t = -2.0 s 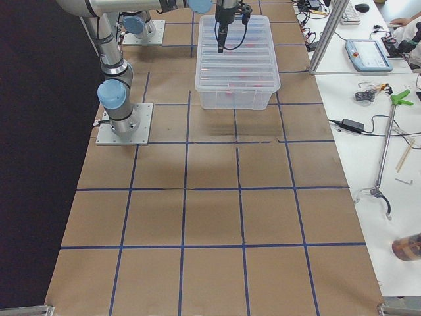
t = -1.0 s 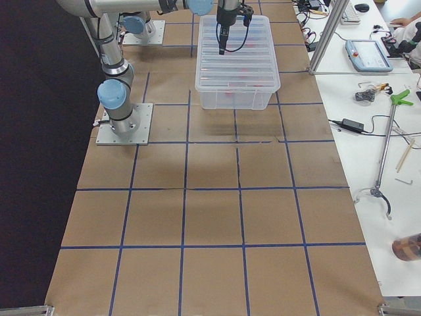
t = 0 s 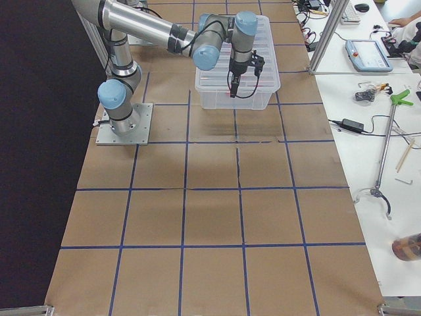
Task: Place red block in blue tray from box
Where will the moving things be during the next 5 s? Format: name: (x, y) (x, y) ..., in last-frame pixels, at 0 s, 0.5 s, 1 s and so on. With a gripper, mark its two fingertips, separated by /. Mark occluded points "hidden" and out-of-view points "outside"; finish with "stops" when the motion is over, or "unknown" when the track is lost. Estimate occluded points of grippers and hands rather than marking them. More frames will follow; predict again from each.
clear ribbed plastic lid: (237, 51) (237, 51) (237, 51) (237, 58) (238, 64) (238, 71) (239, 78) (239, 83) stops
right gripper: (233, 97)/(233, 91) (232, 100)/(232, 93) (230, 103)/(230, 96) (233, 111)/(233, 104) (233, 120)/(233, 114) (233, 130)/(233, 123) (233, 140)/(233, 133) (232, 145)/(232, 138) (230, 148)/(230, 141) (232, 123)/(232, 117) (234, 94)/(234, 88)
left gripper: outside outside outside outside outside outside outside outside (214, 6)/(230, 3) (216, 18)/(231, 16) (217, 31)/(233, 30)

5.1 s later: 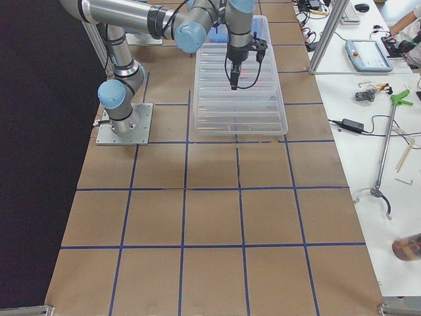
red block: hidden hidden hidden hidden hidden (223, 30) (225, 22) (226, 14) (228, 8) hidden hidden
right gripper: (234, 89)/(234, 84) (232, 74)/(232, 69) (230, 60)/(230, 55) (229, 49)/(229, 45) (229, 49)/(229, 45) (229, 55)/(229, 51) (232, 79)/(232, 74) (234, 102)/(234, 97) (234, 125)/(234, 119) (229, 145)/(229, 139) (224, 161)/(225, 154)
left gripper: (217, 34)/(233, 32) (219, 39)/(232, 38) (221, 44)/(231, 43) (222, 46)/(230, 45) (220, 38)/(228, 37) (219, 30)/(227, 30) (221, 21)/(229, 21) (222, 13)/(230, 13) (224, 8)/(232, 8) (224, 14)/(233, 14) (225, 20)/(234, 20)

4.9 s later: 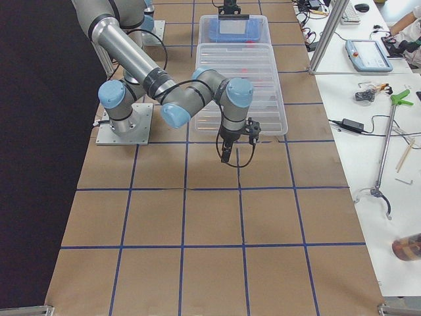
clear ribbed plastic lid: (239, 86) (238, 85) (238, 83) (238, 80) (238, 77) (238, 74) (238, 72) (238, 70) (239, 66) (239, 63) (239, 59)
right gripper: (224, 162)/(225, 155) (222, 157)/(223, 149) (220, 151)/(221, 144) (221, 146)/(221, 139) (223, 141)/(223, 134) (226, 137)/(226, 130) (228, 134)/(228, 127) (229, 131)/(229, 125) (231, 126)/(231, 120) (232, 122)/(232, 115) (232, 117)/(232, 110)

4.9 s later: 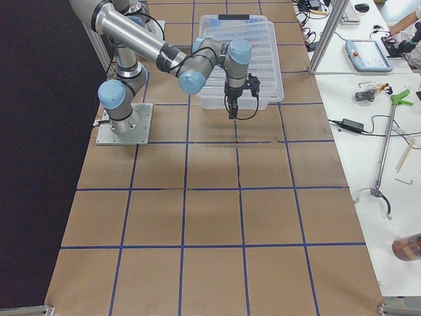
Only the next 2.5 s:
clear ribbed plastic lid: (239, 60) (239, 53) (239, 51) stops
right gripper: (232, 118)/(232, 111) (233, 111)/(233, 104) (237, 106)/(237, 99) (241, 100)/(241, 94) (238, 76)/(238, 71) (236, 58)/(236, 53)

